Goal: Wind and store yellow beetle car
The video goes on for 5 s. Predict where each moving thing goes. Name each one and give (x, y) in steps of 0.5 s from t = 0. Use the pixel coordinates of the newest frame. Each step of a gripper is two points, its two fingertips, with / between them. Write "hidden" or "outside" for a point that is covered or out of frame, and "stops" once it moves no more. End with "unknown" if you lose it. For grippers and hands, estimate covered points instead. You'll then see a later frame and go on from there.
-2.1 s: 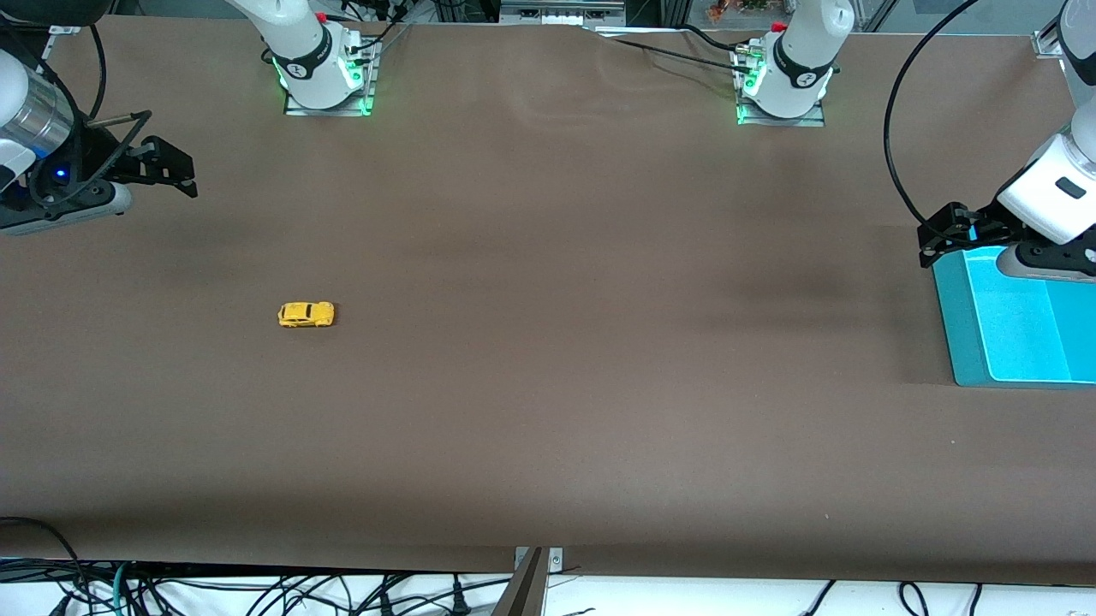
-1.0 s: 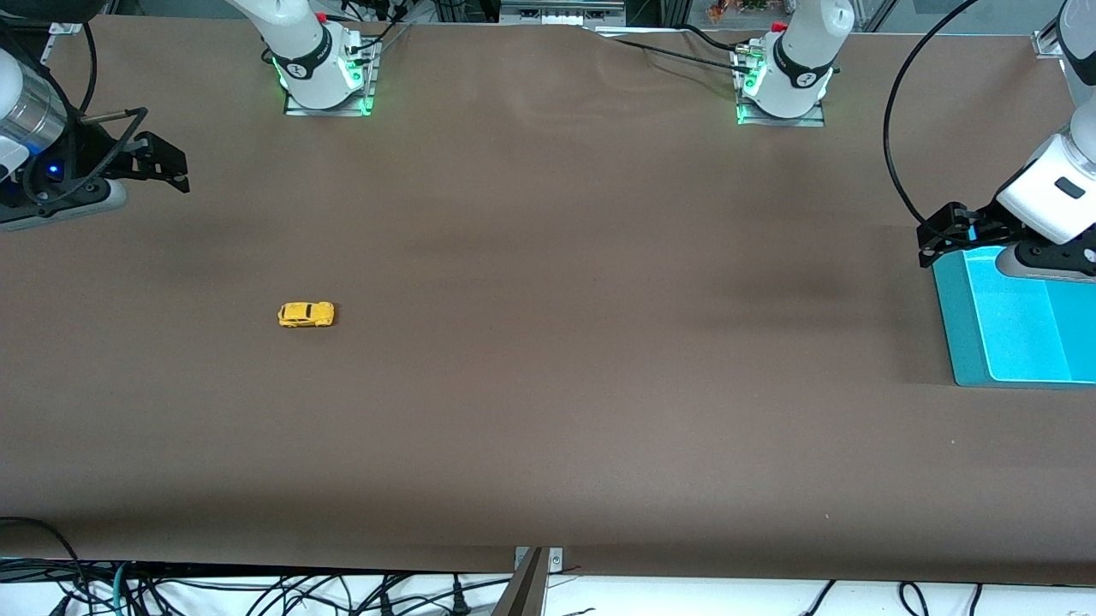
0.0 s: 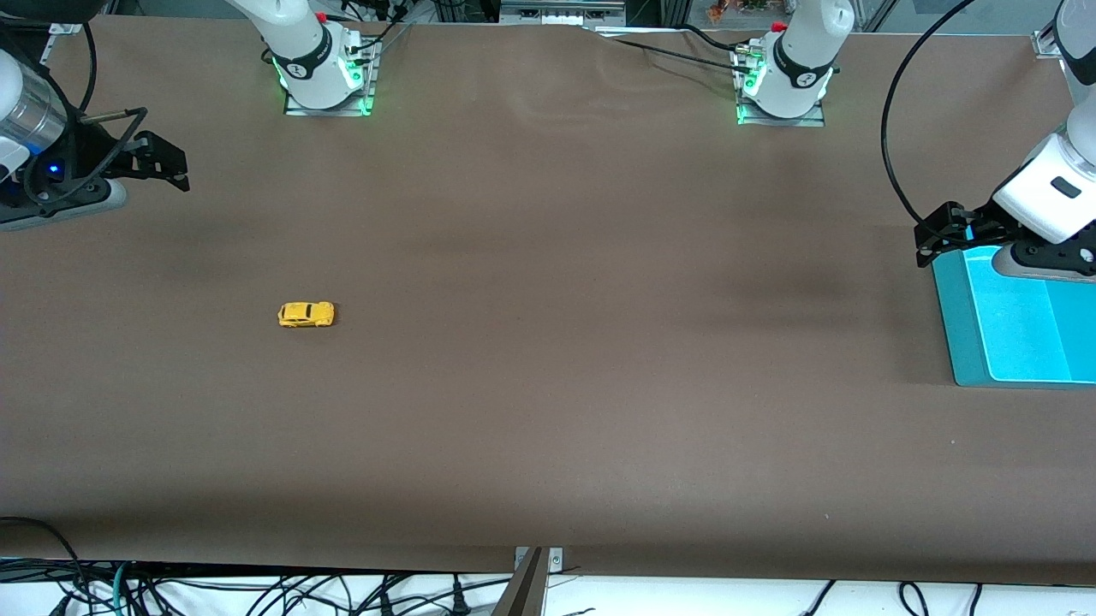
robot's left gripper: (923, 260)/(998, 267) (921, 260)/(996, 267) (915, 259)/(989, 267) (914, 259)/(989, 267) (913, 257)/(988, 265) (903, 251)/(976, 260) stops
robot's right gripper: (115, 200)/(183, 185) (132, 205)/(197, 189) (193, 253)/(248, 234) (244, 285)/(280, 249) (274, 314)/(287, 271) (293, 326)/(301, 284) (295, 330)/(302, 288) (301, 325)/(305, 300) (326, 323)/(328, 303) (328, 320)/(330, 301) (304, 322)/(307, 302)

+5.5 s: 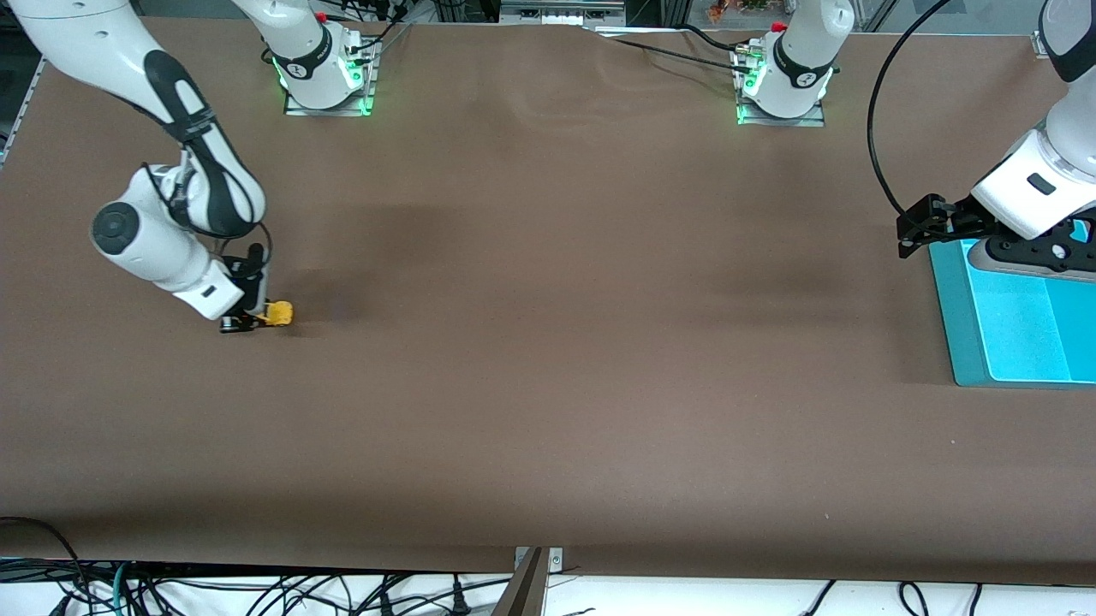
yellow beetle toy car: (265, 313) (262, 311) (259, 310) (406, 303) (594, 298) (798, 291) (911, 286) stops
robot's left gripper: (905, 251)/(978, 259) (905, 251)/(978, 259) (904, 251)/(977, 259) (904, 251)/(977, 259) (904, 251)/(977, 259) (904, 251)/(977, 259) (904, 248)/(977, 256) (891, 244)/(960, 253) (894, 226)/(953, 244) (908, 231)/(951, 265) (902, 240)/(930, 280)
robot's right gripper: (259, 323)/(262, 303) (233, 320)/(236, 301) (240, 323)/(243, 284) (227, 332)/(231, 287) (164, 318)/(183, 267) (128, 279)/(177, 236) (136, 236)/(198, 217) (134, 216)/(198, 203) (129, 215)/(194, 203) stops

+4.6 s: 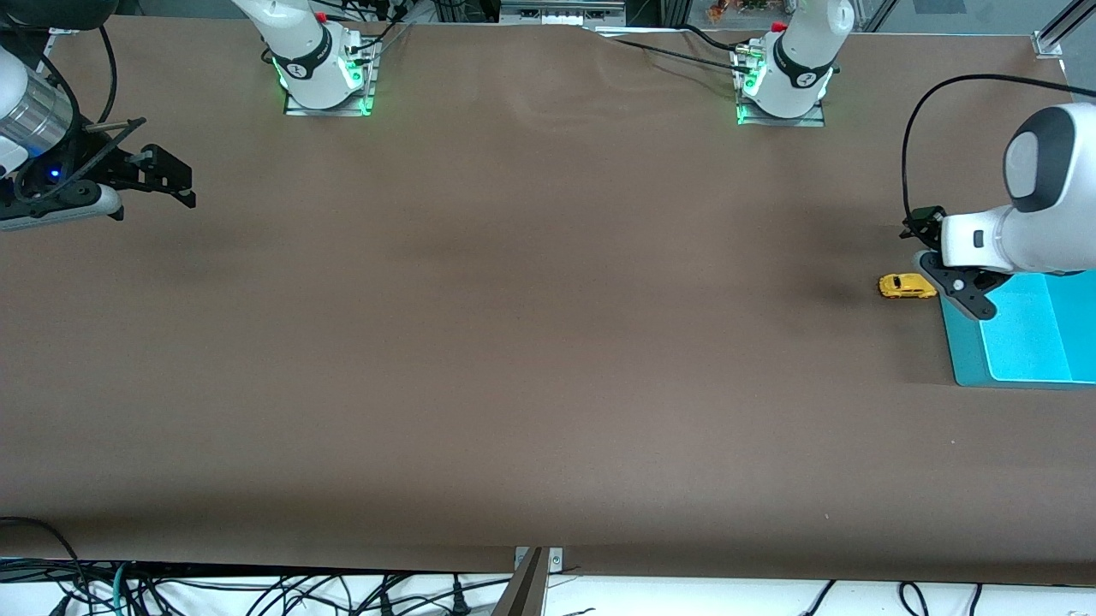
yellow beetle toy car: (908, 286) (908, 286) (908, 286) (908, 286) (903, 286) (902, 278) (961, 263) (1042, 253) (1033, 283) (1012, 298) (1001, 298)
robot's left gripper: (909, 234)/(948, 270) (903, 240)/(929, 280) (913, 253)/(933, 294) (905, 265)/(922, 303) (903, 276)/(911, 295) (903, 265)/(908, 287) (960, 252)/(968, 277) (1068, 228)/(1075, 254) (1043, 271)/(1048, 294) (1020, 285)/(1024, 308) (1038, 272)/(1046, 320)

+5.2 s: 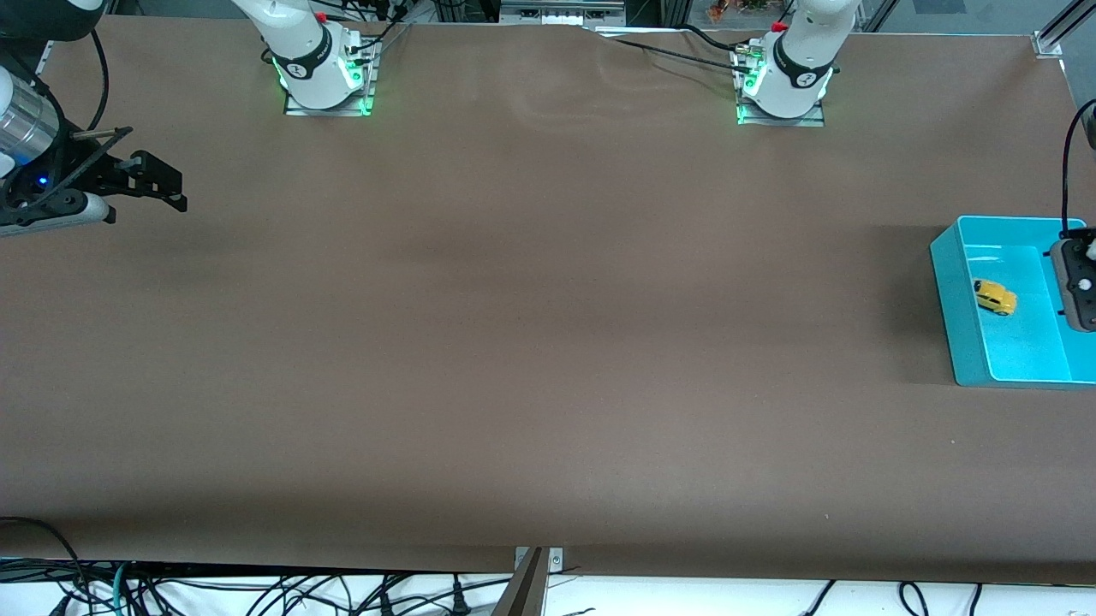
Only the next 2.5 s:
robot's left gripper: (1051, 255)/(1065, 309) (983, 249)/(1018, 299) (905, 244)/(964, 276) (912, 259)/(977, 270) (916, 250)/(979, 248) (891, 235)/(957, 236)

